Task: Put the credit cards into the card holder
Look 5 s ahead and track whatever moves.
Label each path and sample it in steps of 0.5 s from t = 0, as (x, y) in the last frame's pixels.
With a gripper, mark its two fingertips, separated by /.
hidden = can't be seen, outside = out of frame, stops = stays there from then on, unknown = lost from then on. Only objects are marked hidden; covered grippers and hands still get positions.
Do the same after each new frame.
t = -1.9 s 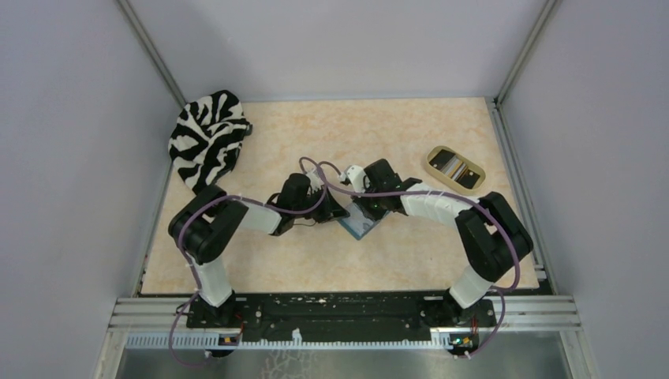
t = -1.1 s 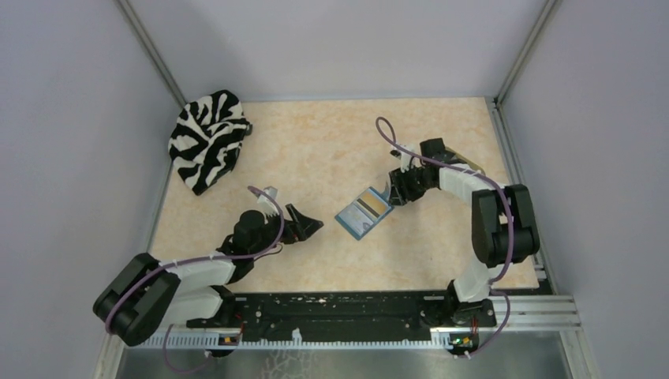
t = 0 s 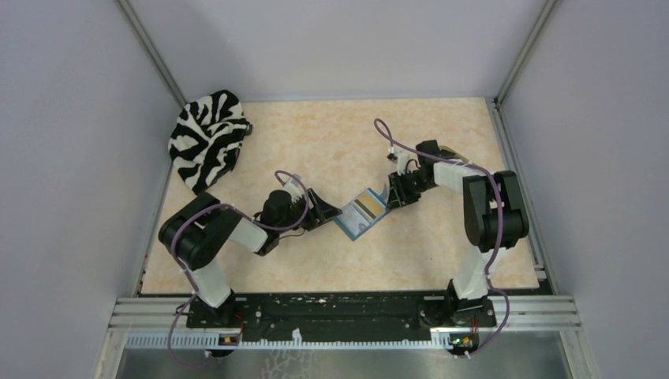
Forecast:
blue card holder: (362, 214) (362, 214) (366, 210) (370, 207) (376, 206) (376, 207) (381, 206) stops
robot's left gripper: (331, 217)/(341, 211) (337, 218)/(342, 214) (348, 207)/(353, 203) (356, 204)/(360, 201) (361, 204)/(366, 201) (358, 205)/(366, 203) (355, 199)/(365, 196) (360, 199)/(370, 197) (348, 197)/(358, 207) (360, 189)/(368, 199) (367, 195)/(371, 198)
robot's right gripper: (386, 209)/(390, 208) (385, 210)/(388, 209) (383, 212)/(386, 211) (384, 208)/(388, 207) (371, 196)/(374, 193) (378, 215)/(379, 215) (386, 213)/(387, 212) stops

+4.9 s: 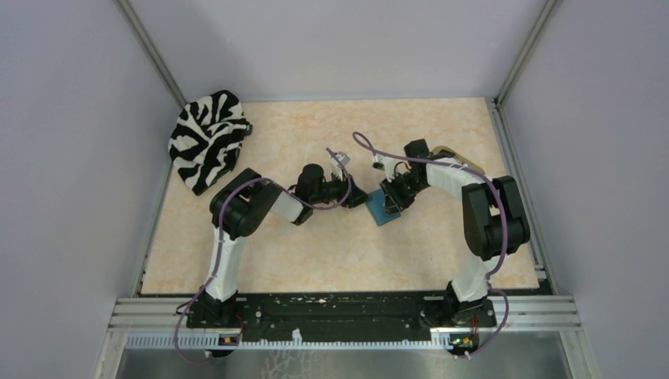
blue card holder: (383, 206) (385, 215) (383, 215) stops
robot's left gripper: (366, 194)/(371, 198) (367, 208)/(368, 208) (363, 210)/(365, 210) (372, 204)/(374, 205) (380, 209)/(380, 209) stops
robot's right gripper: (386, 214)/(388, 212) (385, 214)/(388, 211) (393, 208)/(395, 206) (396, 214)/(397, 213) (395, 215)/(397, 213) (392, 184)/(397, 180) (395, 193)/(398, 191) (394, 195)/(398, 194) (395, 197)/(396, 196) (394, 196)/(394, 196) (389, 208)/(389, 208)

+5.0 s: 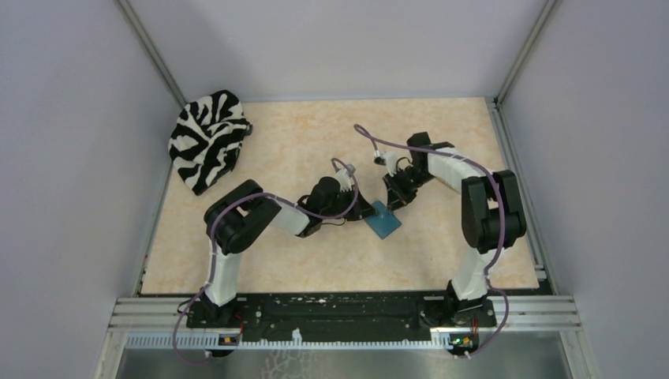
robot's right gripper: (388, 211)/(388, 211) (386, 212)/(386, 211) (387, 209)/(388, 207) (391, 209)/(393, 207) (392, 207)/(392, 207) (390, 199)/(390, 199) (385, 188)/(385, 188) (385, 196)/(385, 196) (384, 209)/(384, 209) stops

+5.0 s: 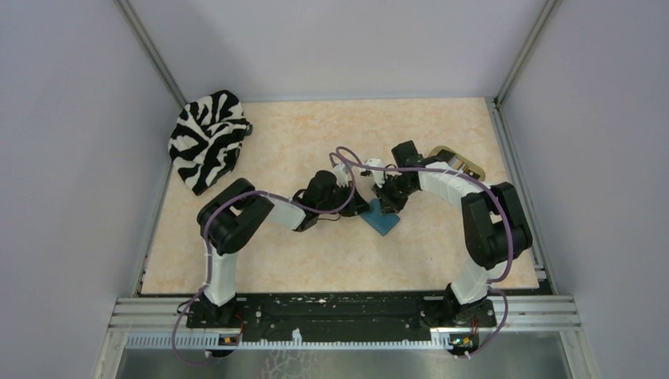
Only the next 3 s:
robot's left gripper: (372, 209)/(372, 209) (372, 209)/(372, 209) (372, 209)/(372, 209) (372, 210)/(372, 210) (372, 211)/(372, 211) (363, 196)/(365, 197) (298, 166)/(318, 177)
robot's right gripper: (382, 213)/(382, 213) (381, 214)/(381, 214) (382, 215)/(382, 215) (380, 214)/(380, 214) (380, 217)/(380, 217) (381, 201)/(389, 187) (410, 144)/(439, 127)

